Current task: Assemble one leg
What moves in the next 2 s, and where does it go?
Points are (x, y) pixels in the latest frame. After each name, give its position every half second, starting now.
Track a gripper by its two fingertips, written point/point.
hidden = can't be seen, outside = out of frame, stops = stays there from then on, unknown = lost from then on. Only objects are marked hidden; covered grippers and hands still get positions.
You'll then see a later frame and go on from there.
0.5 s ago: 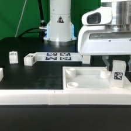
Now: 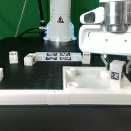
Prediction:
gripper: (112, 70)/(124, 71) (114, 69)/(122, 72) (118, 69)/(121, 73) (118, 69)/(119, 73) (114, 68)/(122, 76)

